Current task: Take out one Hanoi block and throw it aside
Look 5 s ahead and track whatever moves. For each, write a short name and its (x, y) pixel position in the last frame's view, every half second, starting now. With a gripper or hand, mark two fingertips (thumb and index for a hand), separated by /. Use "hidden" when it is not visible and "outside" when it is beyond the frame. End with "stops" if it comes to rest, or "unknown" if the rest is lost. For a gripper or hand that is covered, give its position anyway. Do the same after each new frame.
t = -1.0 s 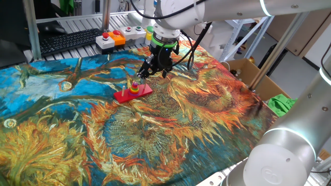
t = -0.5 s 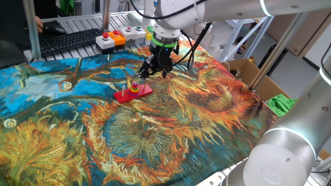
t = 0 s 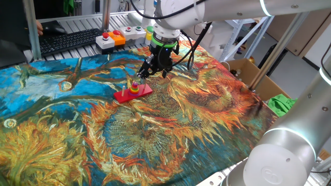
human hand: (41, 35)/(42, 29) (41, 32)/(43, 27) (40, 28)/(41, 23) (39, 26)/(40, 21) outside outside outside outside outside outside outside
gripper: (143, 84)/(163, 78) (144, 85)/(162, 79) (147, 86)/(156, 83) (151, 85)/(151, 85) (151, 86)/(151, 86) (147, 87)/(147, 87) (142, 85)/(142, 85) (140, 82)/(140, 82) (138, 81)/(139, 81) (135, 81)/(138, 80) (134, 82)/(137, 81)

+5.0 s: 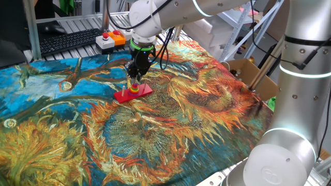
small purple Hanoi ring: (135, 84) (135, 84) (135, 84) (135, 84) (135, 84) (135, 84) (135, 82) (135, 80) (136, 83) (138, 91) (141, 98)
gripper: (134, 82)/(137, 81) (133, 83)/(137, 82) (133, 84)/(137, 83) (133, 84)/(138, 82) (132, 85)/(139, 82) (134, 84)/(137, 83) (134, 83)/(137, 82) (134, 81)/(137, 80) (135, 85)/(138, 84) (137, 93)/(141, 91) (140, 100)/(143, 98)

